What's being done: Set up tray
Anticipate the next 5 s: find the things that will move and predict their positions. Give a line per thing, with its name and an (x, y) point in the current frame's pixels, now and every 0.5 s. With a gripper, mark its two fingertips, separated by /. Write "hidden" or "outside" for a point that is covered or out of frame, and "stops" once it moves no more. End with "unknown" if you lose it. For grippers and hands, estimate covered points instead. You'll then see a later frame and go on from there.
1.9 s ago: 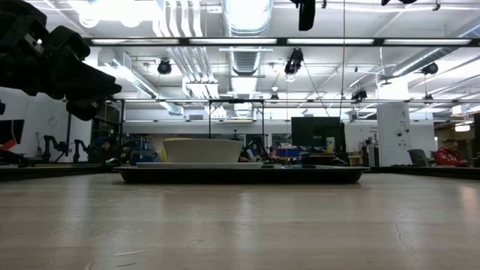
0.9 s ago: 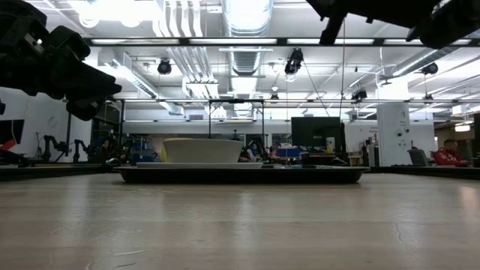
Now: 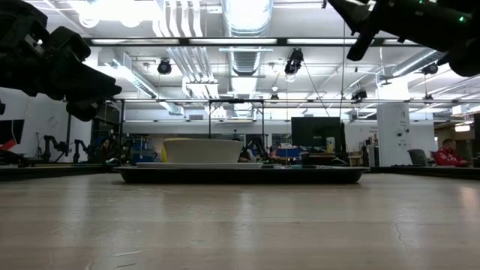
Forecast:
robot's right gripper: outside (335, 11)/(333, 17) (339, 37)/(338, 43) (335, 58)/(334, 62) (334, 66)/(333, 71) (334, 66)/(333, 71) (334, 65)/(333, 71) (334, 66)/(333, 71) (349, 43)/(347, 50) (360, 87)/(359, 90) (371, 54)/(369, 60)

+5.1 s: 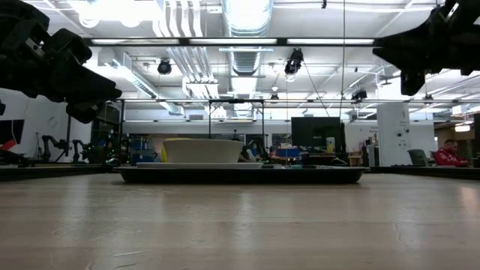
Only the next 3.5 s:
robot's right gripper: (374, 46)/(372, 52) (374, 59)/(372, 64) stops

